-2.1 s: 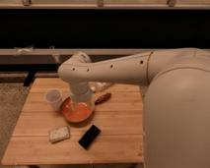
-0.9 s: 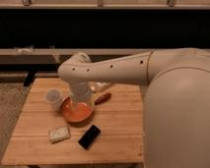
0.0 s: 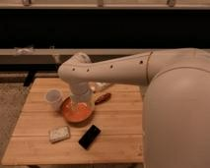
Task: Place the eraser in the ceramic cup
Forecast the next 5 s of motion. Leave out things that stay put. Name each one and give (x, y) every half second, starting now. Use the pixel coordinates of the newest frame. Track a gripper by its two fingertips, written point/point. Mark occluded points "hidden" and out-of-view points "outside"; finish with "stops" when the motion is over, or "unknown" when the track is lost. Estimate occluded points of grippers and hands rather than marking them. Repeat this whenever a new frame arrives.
black rectangular eraser: (89, 137) (89, 137) (89, 137) (89, 137) (89, 137) (89, 137) (89, 137) (90, 136) (91, 133) (91, 126) (88, 112)
robot's right gripper: (74, 111)/(94, 109) (74, 111)/(94, 108) (74, 111)/(94, 108) (77, 115)/(97, 114) (82, 124)/(102, 126) (83, 128)/(102, 131) (84, 131)/(101, 135) (86, 133)/(100, 136) (93, 134)/(95, 134) (98, 122)/(99, 122) (93, 107)/(95, 107)

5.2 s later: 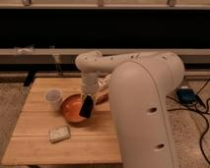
black rectangular eraser: (87, 107) (83, 103) (83, 104) (85, 109) (85, 112) (76, 103) (68, 94) (61, 88) (56, 86) (54, 87) (51, 87)
robot's right gripper: (88, 104)/(92, 104) (77, 101)/(92, 101) (80, 100)/(86, 100) (85, 107)/(87, 107) (86, 110)/(88, 110) (77, 101)/(78, 100) (67, 91)/(68, 91) (61, 85)/(62, 85) (54, 82)/(55, 82) (47, 83)/(53, 81) (40, 86)/(58, 81)

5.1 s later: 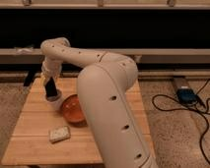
robot's right gripper: (39, 87)/(58, 81) (39, 87)/(59, 80) (42, 86)/(63, 79) (44, 87)/(65, 80) (44, 87)/(65, 81) (43, 86)/(64, 79) (33, 83)/(53, 74) (34, 83)/(52, 73) (35, 84)/(52, 74) (37, 88)/(54, 79) (42, 90)/(58, 81)

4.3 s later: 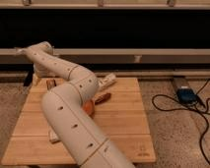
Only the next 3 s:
robot's right gripper: (36, 86)/(53, 77) (40, 89)/(56, 81) (42, 91)/(58, 83) (41, 91)/(58, 83) (41, 91)/(57, 83) (41, 91)/(57, 83) (39, 86)/(56, 79)

